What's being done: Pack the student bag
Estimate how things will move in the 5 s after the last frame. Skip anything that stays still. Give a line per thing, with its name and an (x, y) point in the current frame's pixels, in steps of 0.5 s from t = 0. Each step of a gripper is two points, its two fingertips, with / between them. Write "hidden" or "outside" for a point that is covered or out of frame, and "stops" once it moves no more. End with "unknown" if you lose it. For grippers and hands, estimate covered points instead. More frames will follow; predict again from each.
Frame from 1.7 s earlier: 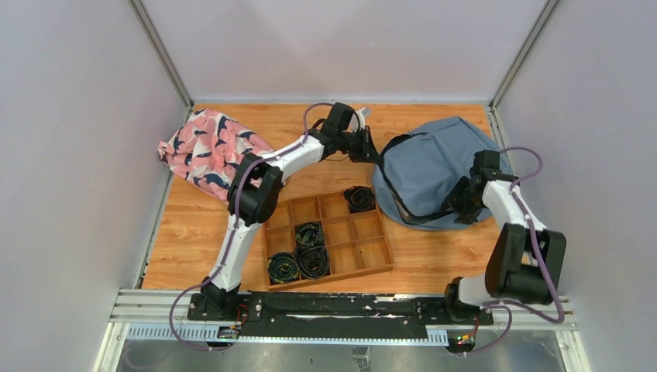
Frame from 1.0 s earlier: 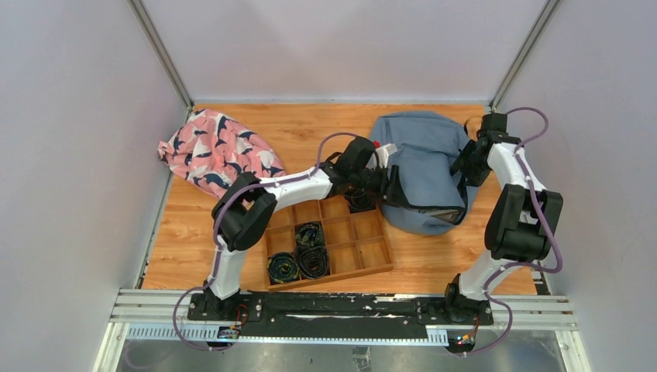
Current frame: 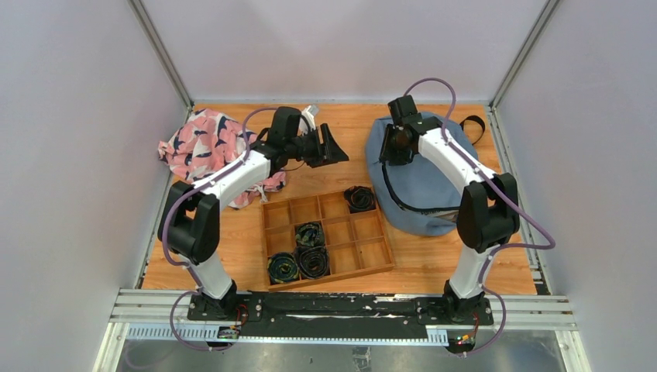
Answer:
robot's left gripper: (336, 162)/(348, 158) (337, 164)/(348, 159) (340, 166)/(352, 160) (361, 160)/(373, 152) (368, 158)/(380, 151) (371, 165)/(383, 158) (372, 166)/(382, 160) (372, 166)/(383, 159) (376, 163)/(387, 156) (379, 162)/(386, 158) (384, 157)/(384, 157)
robot's right gripper: (381, 161)/(389, 163) (384, 155)/(392, 158) (391, 156)/(391, 156) (393, 162)/(393, 162) (396, 169)/(396, 169) (390, 167)/(398, 170) (390, 165)/(396, 168) (394, 163)/(394, 163) (386, 164)/(386, 164) (384, 168)/(384, 168) (388, 172)/(388, 172)

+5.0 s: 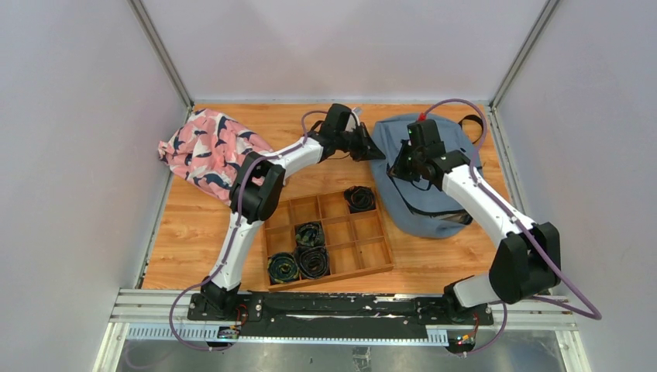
blue-grey backpack: (426, 176) (427, 178) (428, 179) (430, 179) (429, 178) (426, 176) (422, 174) (413, 163) (409, 155) stops
robot's left gripper: (384, 157)/(385, 157) (380, 157)/(382, 156) (375, 170)/(395, 163) (380, 182)/(399, 175) (386, 183)/(399, 177) (394, 179)/(397, 178) (391, 172)/(391, 172) (372, 152)/(372, 152) (364, 144)/(374, 139) (360, 158)/(381, 155) (372, 180)/(394, 175)
robot's right gripper: (389, 173)/(389, 173) (393, 190)/(393, 190) (393, 191)/(393, 191) (395, 188)/(395, 188) (395, 185)/(395, 185) (395, 184)/(395, 184) (404, 192)/(404, 192) (411, 200)/(411, 200) (417, 201)/(417, 201) (412, 197)/(412, 197) (415, 195)/(415, 195)

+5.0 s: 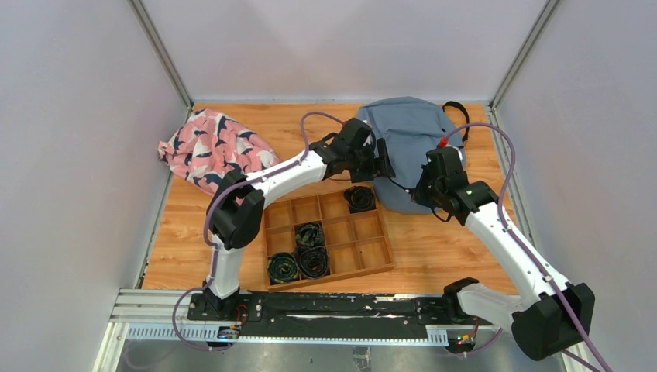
blue-grey backpack: (410, 154) (410, 154) (407, 153) (401, 153) (421, 157) (427, 163) stops
robot's left gripper: (372, 180)/(395, 175) (388, 181)/(389, 180) (371, 168)/(372, 168) (360, 160)/(360, 160) (372, 155)/(375, 154) (352, 158)/(372, 152) (391, 201)/(416, 200) (391, 197)/(416, 195) (394, 200)/(411, 199) (398, 191)/(398, 191) (376, 175)/(376, 175)
robot's right gripper: (415, 195)/(415, 195) (417, 195)/(417, 195) (440, 194)/(440, 194) (455, 197)/(455, 197) (462, 182)/(462, 182) (437, 192)/(437, 192) (431, 193)/(431, 193) (436, 195)/(436, 195) (438, 196)/(438, 196) (439, 196)/(439, 196) (449, 200)/(449, 200)

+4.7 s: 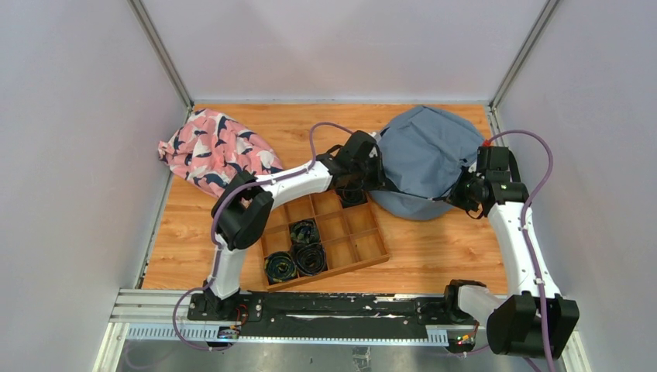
robot's left gripper: (389, 187)/(389, 187) (368, 170)/(368, 170) (353, 164)/(353, 164) (338, 160)/(350, 162) (356, 164)/(386, 174) (365, 174)/(393, 167) (385, 179)/(385, 179) (368, 161)/(369, 161) (383, 157)/(384, 157) (359, 130)/(384, 137) (257, 143)/(289, 142)
robot's right gripper: (448, 200)/(448, 200) (449, 193)/(449, 193) (464, 184)/(464, 184) (462, 186)/(462, 186) (461, 180)/(461, 180) (460, 179)/(460, 179) (458, 178)/(458, 178) (465, 187)/(465, 187) (474, 183)/(474, 183) (470, 138)/(493, 150) (442, 163)/(468, 168)

